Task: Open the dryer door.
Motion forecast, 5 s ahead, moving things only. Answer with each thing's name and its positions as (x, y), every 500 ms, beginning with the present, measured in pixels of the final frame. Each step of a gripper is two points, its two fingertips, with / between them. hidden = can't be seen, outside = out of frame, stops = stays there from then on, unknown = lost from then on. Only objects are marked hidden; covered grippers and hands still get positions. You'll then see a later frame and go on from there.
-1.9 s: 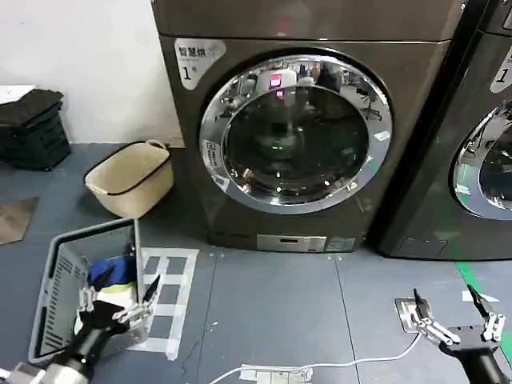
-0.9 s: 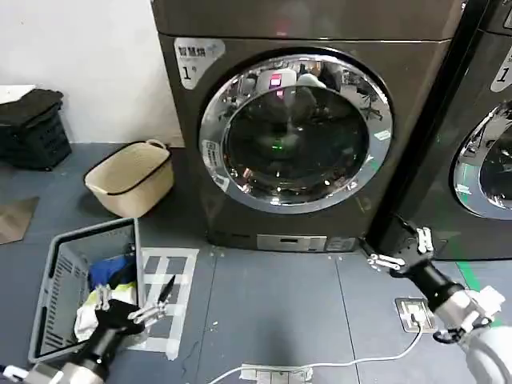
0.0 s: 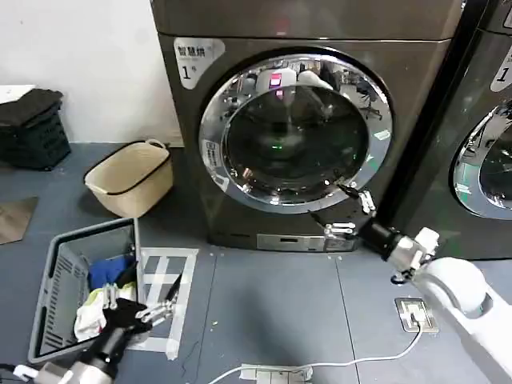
round chrome and glass dryer door: (295, 132) (295, 132) (295, 132) (295, 132) (295, 132) (295, 132) (295, 132) (295, 132) (294, 134) (292, 139) (295, 151)
left gripper: (138, 262)/(182, 273) (137, 262)/(182, 274) (137, 262)/(181, 274) (137, 263)/(181, 274) (136, 263)/(181, 274) (136, 264)/(181, 274) (136, 263)/(180, 274) (135, 262)/(179, 273) (134, 260)/(179, 271) (134, 257)/(179, 269) (134, 242)/(178, 254)
right gripper: (308, 210)/(338, 185) (286, 201)/(312, 176) (268, 189)/(296, 166) (248, 184)/(276, 162) (235, 180)/(262, 158) (222, 175)/(249, 154) (210, 172)/(237, 150) (200, 174)/(227, 151) (190, 182)/(219, 154) (189, 190)/(220, 160) (203, 220)/(226, 179)

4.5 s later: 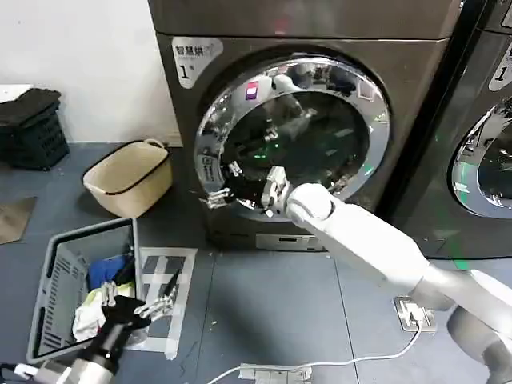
round chrome and glass dryer door: (292, 139) (295, 151) (299, 162) (309, 177) (331, 194) (348, 204) (352, 206) (368, 212) (392, 218) (434, 225) (469, 224)
left gripper: (134, 257)/(179, 269) (134, 242)/(178, 254) (134, 227)/(177, 240) (145, 207)/(182, 222) (174, 191)/(204, 212) (226, 189)/(249, 216) (283, 195)/(303, 234) (313, 192)/(334, 233) (337, 189)/(360, 228) (364, 187)/(387, 225) (385, 181)/(408, 218)
right gripper: (189, 190)/(220, 160) (203, 220)/(226, 179) (218, 250)/(232, 199) (248, 282)/(259, 222) (298, 321)/(299, 241) (352, 327)/(342, 263) (424, 342)/(425, 286) outside outside outside outside

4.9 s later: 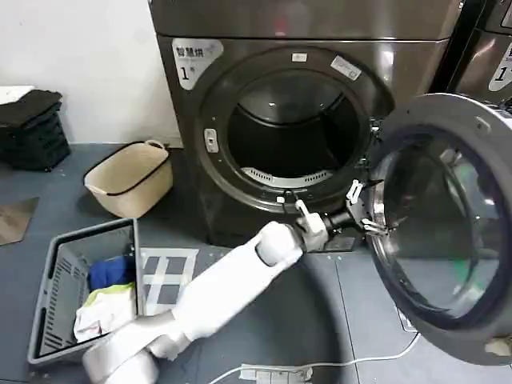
round chrome and glass dryer door: (467, 226) (475, 215) (483, 204) (487, 197) stops
left gripper: (384, 180)/(407, 217) (387, 186)/(412, 224) (390, 191)/(416, 230) (375, 194)/(404, 233) (292, 193)/(324, 223) (187, 202)/(220, 219) (144, 231)/(175, 234) (100, 260)/(130, 249) (73, 281)/(102, 262) (71, 291)/(100, 271) (69, 302)/(98, 281)

